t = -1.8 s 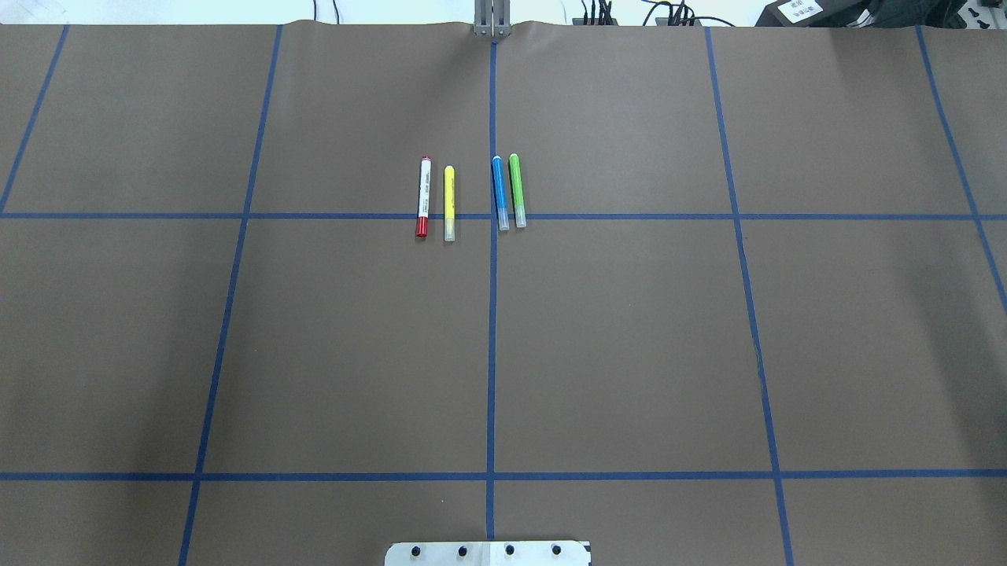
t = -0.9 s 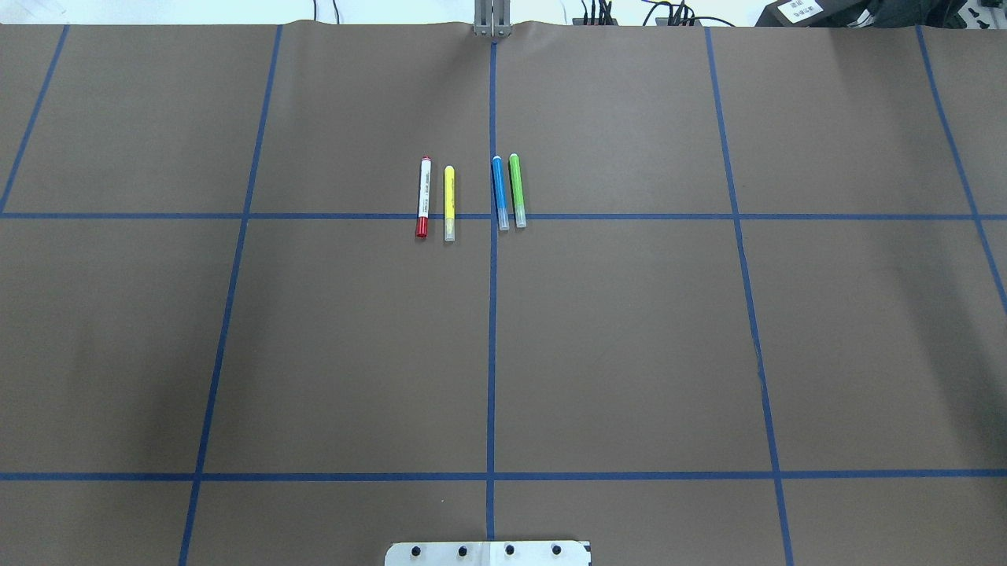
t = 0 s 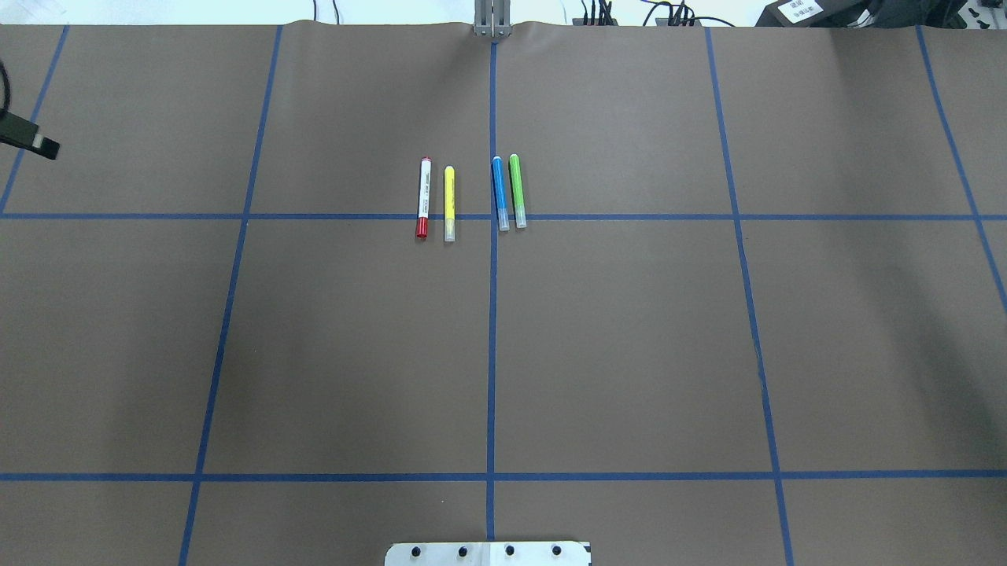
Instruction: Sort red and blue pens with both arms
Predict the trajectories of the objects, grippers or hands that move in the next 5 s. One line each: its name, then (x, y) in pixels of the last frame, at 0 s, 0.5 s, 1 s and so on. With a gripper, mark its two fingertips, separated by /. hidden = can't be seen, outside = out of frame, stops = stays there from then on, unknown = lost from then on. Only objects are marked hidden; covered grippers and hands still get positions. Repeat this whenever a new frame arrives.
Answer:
robot's left gripper: (46, 156)/(99, 164) (222, 198)/(276, 202) (332, 218)/(387, 219) (381, 218)/(437, 217) (407, 235)/(444, 234) (406, 238)/(438, 239) (406, 235)/(436, 236) (407, 231)/(437, 232) (411, 231)/(439, 232) (420, 231)/(436, 231) (423, 232)/(433, 232)
robot's right gripper: (1000, 187)/outside (976, 184)/outside stops

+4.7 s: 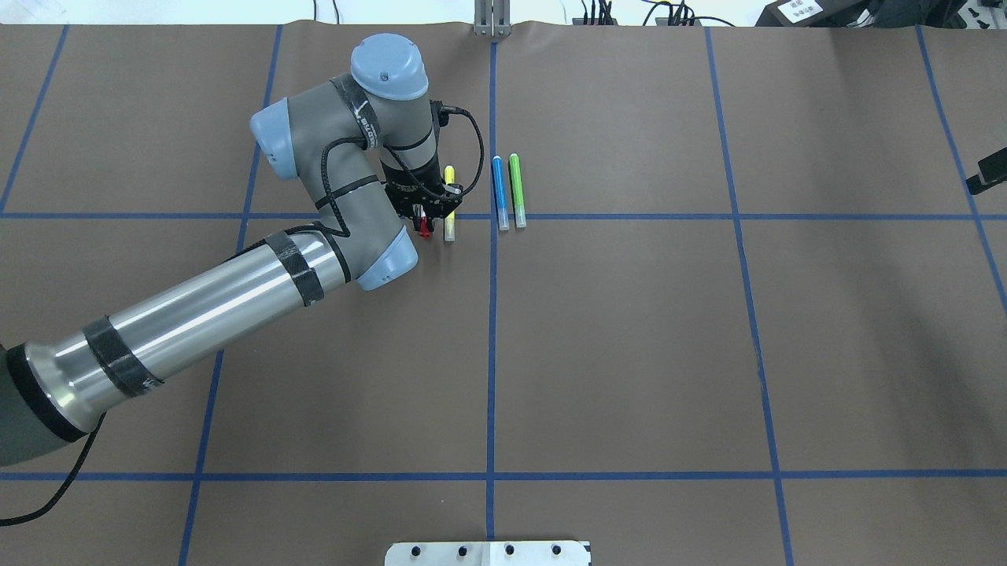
white marker with red cap: (423, 198) (423, 198) (423, 198) (426, 195) (394, 183) (357, 170) hidden hidden hidden hidden hidden
robot's left gripper: (423, 231)/(434, 231) (421, 233)/(432, 233) (421, 232)/(433, 232) (424, 230)/(434, 230) (430, 213)/(440, 214) (382, 199)/(393, 200) (217, 210)/(229, 214) outside outside outside outside
robot's right gripper: (972, 189)/outside (973, 189)/outside (973, 190)/outside (973, 190)/outside (973, 190)/outside (973, 190)/outside (974, 192)/outside (975, 195)/outside (975, 198)/outside (975, 204)/outside (975, 210)/outside

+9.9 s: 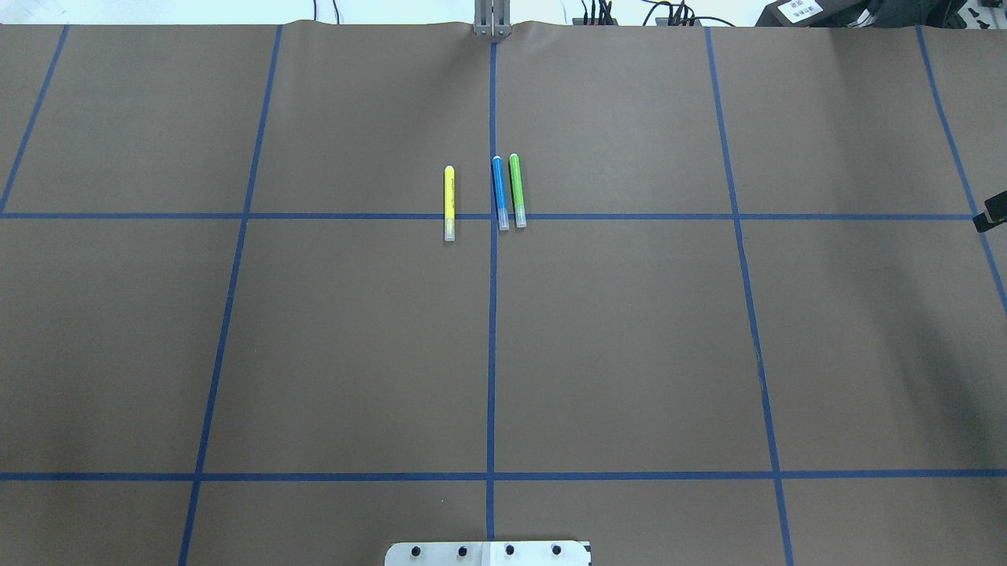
robot's right gripper: (979, 227)/outside (979, 227)/outside (978, 225)/outside (976, 223)/outside (960, 212)/outside (841, 174)/(900, 180) (681, 167)/(741, 181) (561, 189)/(622, 204) (478, 188)/(537, 199) (477, 195)/(534, 196) (491, 201)/(525, 200)

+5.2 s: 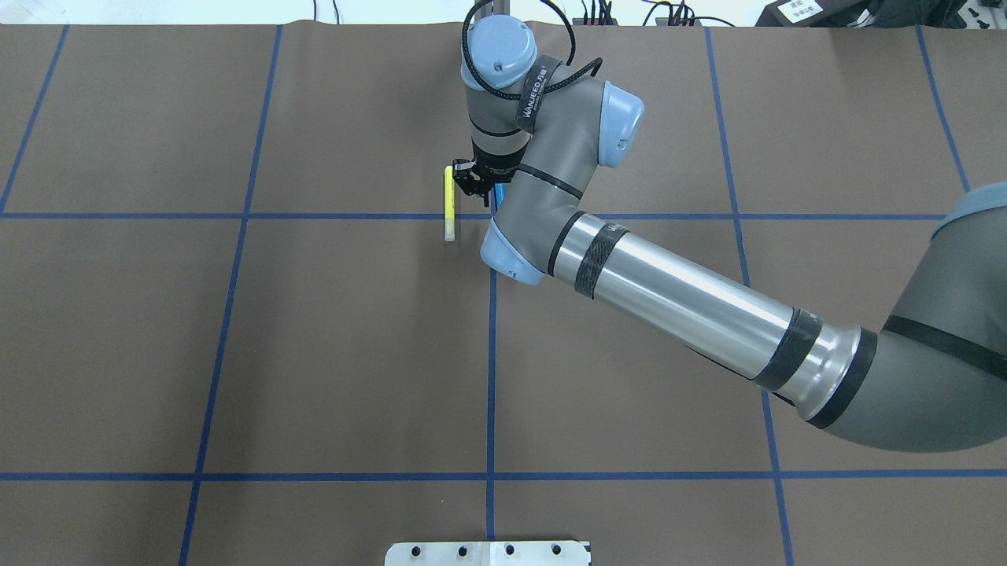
blue pen: (500, 193) (500, 193) (500, 193) (500, 193) (498, 191) (492, 182) (478, 160) (506, 151) (568, 141) (645, 148) (763, 173)
robot's right gripper: (488, 205)/(518, 204) (489, 218)/(514, 218) (493, 226)/(513, 225) (495, 230)/(514, 229) (500, 230)/(510, 230) (491, 221)/(501, 221) (468, 201)/(479, 201) (487, 192)/(498, 192) (564, 196)/(575, 197) (650, 210)/(661, 208) (754, 221)/(764, 218)

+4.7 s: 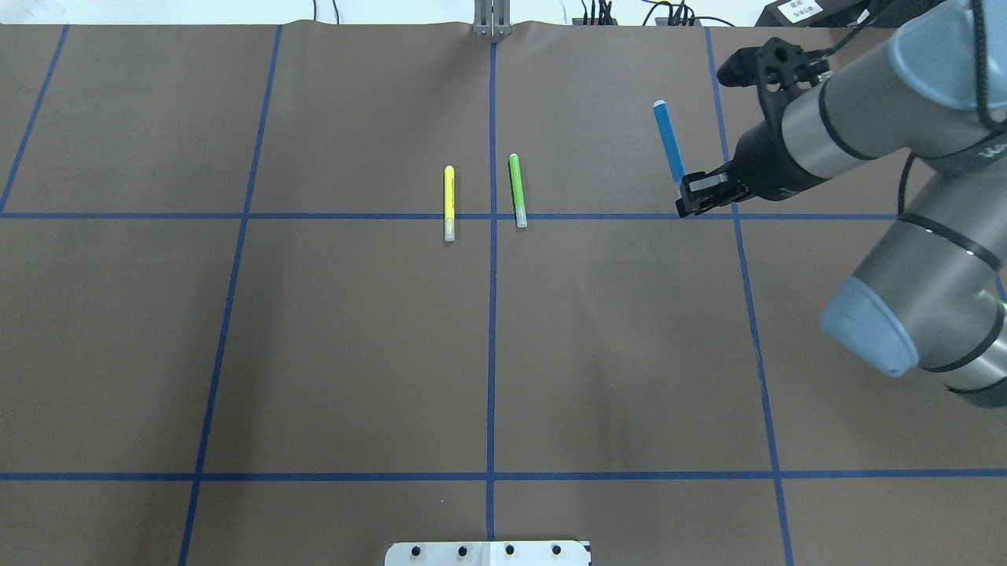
blue pen: (672, 152) (816, 185) (917, 208) hidden hidden hidden hidden hidden hidden hidden hidden
robot's right gripper: (683, 211)/(693, 209) (803, 232)/(813, 229) (999, 285)/outside outside outside outside outside outside outside outside outside

